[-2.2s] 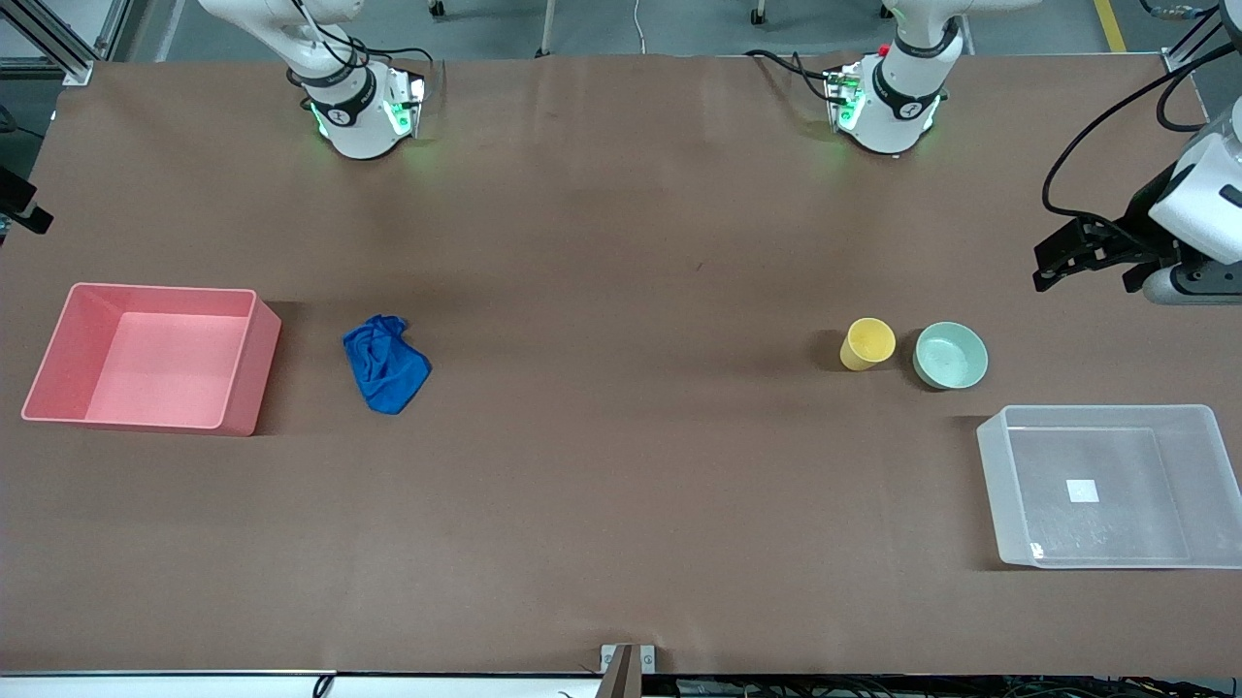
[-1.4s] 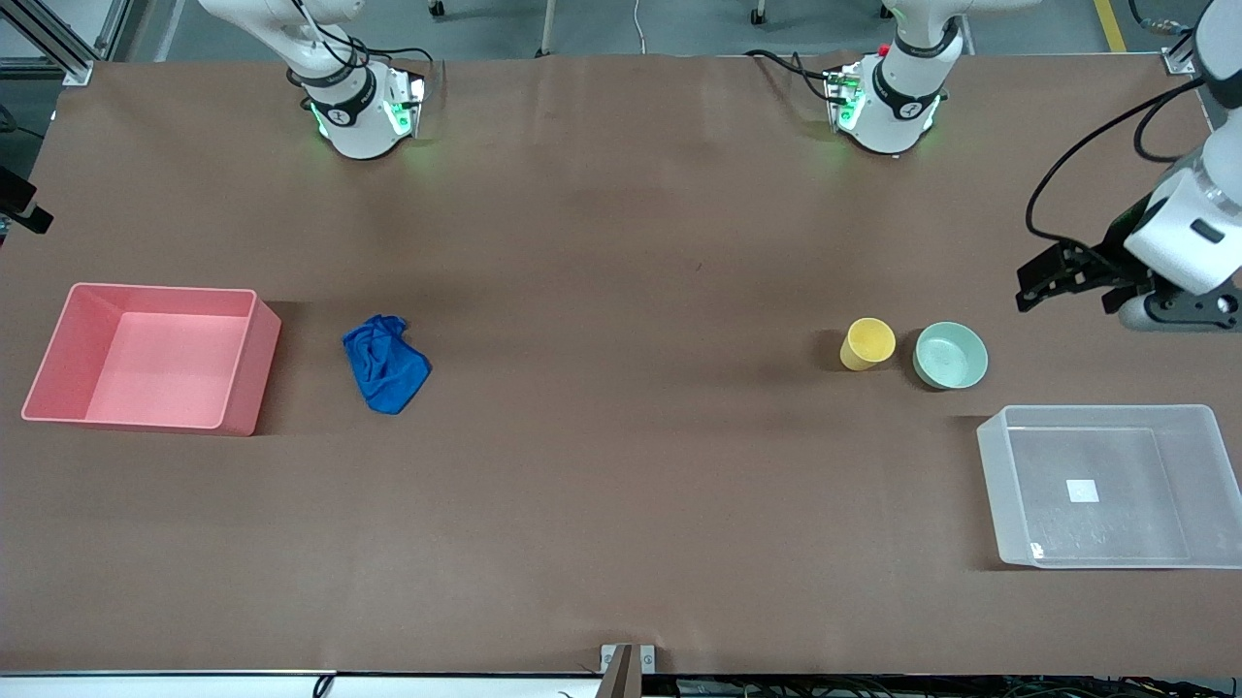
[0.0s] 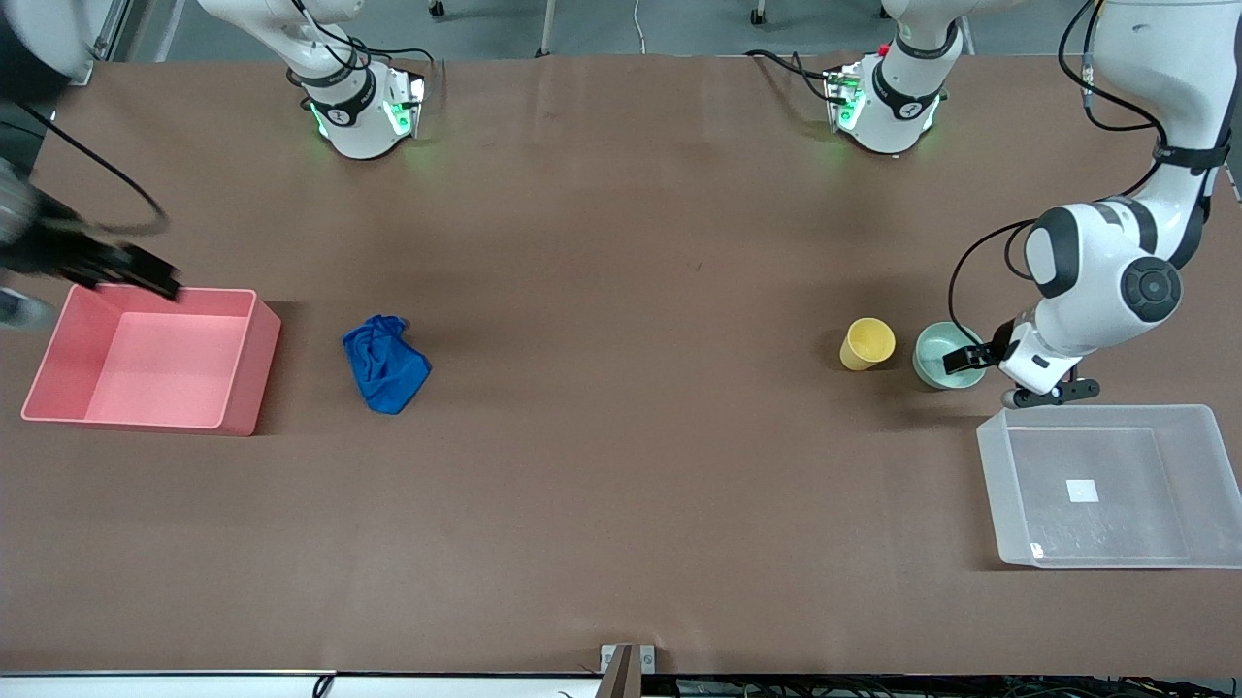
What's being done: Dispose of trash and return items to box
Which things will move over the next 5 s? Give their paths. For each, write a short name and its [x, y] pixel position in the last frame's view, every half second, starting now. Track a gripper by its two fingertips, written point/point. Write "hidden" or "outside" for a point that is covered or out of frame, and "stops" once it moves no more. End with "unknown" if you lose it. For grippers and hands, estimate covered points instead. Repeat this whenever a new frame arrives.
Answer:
crumpled blue cloth: [386, 364] [386, 364] [387, 364] [387, 364] [369, 358] [278, 339] [127, 315] [149, 344] [171, 352] [192, 360] [194, 361]
mint green bowl: [949, 355] [949, 355] [947, 356] [943, 359] [939, 360] [948, 368] [1004, 390] [1095, 441] [1083, 464] [1072, 487] [1071, 489]
robot's left gripper: [948, 370]/[997, 362] [939, 371]/[981, 364] [946, 378]/[987, 371] [962, 372]/[1003, 366] [952, 365]/[975, 362] [966, 374]/[968, 373] [1030, 391]/[1032, 391] [1136, 451]/[1138, 451] [1140, 485]/[1142, 485] [1105, 491]/[1117, 491] [1125, 480]/[1193, 488]
robot's right gripper: [98, 281]/[172, 290] [300, 354]/[357, 360] [348, 371]/[397, 374] [366, 368]/[396, 370] [373, 365]/[381, 366] [281, 328]/[291, 329] [103, 325]/[112, 325] [146, 352]/[154, 352] [160, 354]/[186, 353] [56, 334]/[122, 340] outside/[51, 238]

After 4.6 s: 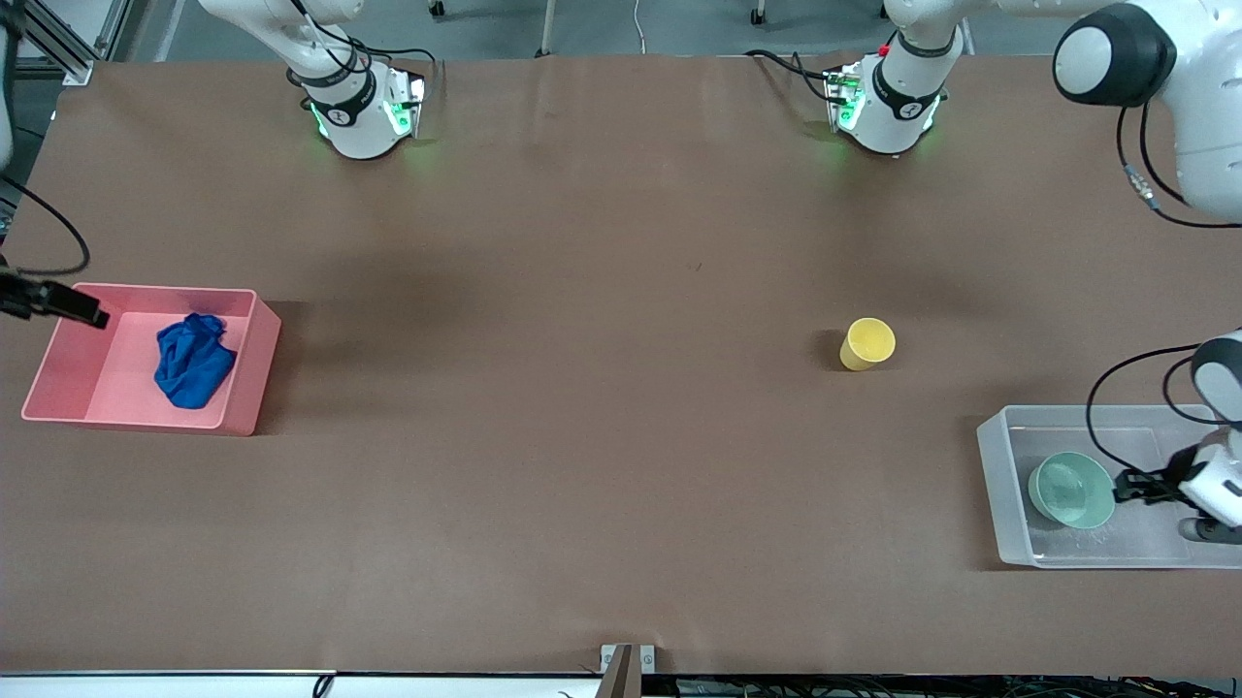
yellow cup: [867, 343] [867, 343] [867, 343] [867, 343] [867, 343] [915, 372] [994, 415] [1083, 454] [1087, 469] stops
robot's left gripper: [1119, 498]/[1144, 500] [1083, 450]/[1156, 458] [937, 356]/[997, 364] [884, 343]/[935, 353] [873, 357]/[889, 361] [891, 367]/[894, 368] [1019, 427]/[1021, 428] [1114, 467]/[1117, 468] [1101, 477]/[1105, 478] [1124, 486]/[1168, 492] [1071, 411]/[1145, 418]
robot's right gripper: [33, 313]/[104, 322] outside/[30, 211] outside/[37, 233] stops

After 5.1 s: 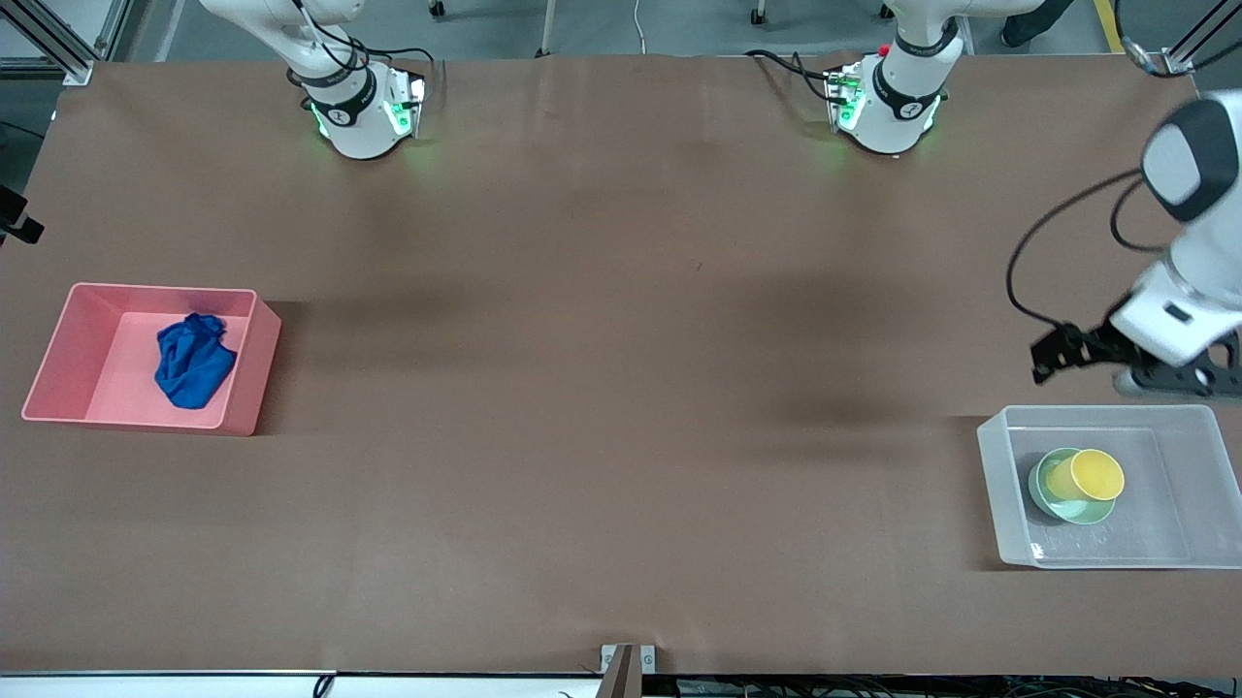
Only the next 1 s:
robot's left gripper: [1041, 381]/[1114, 386] [1016, 283]/[1097, 291] [1029, 254]/[1112, 260]

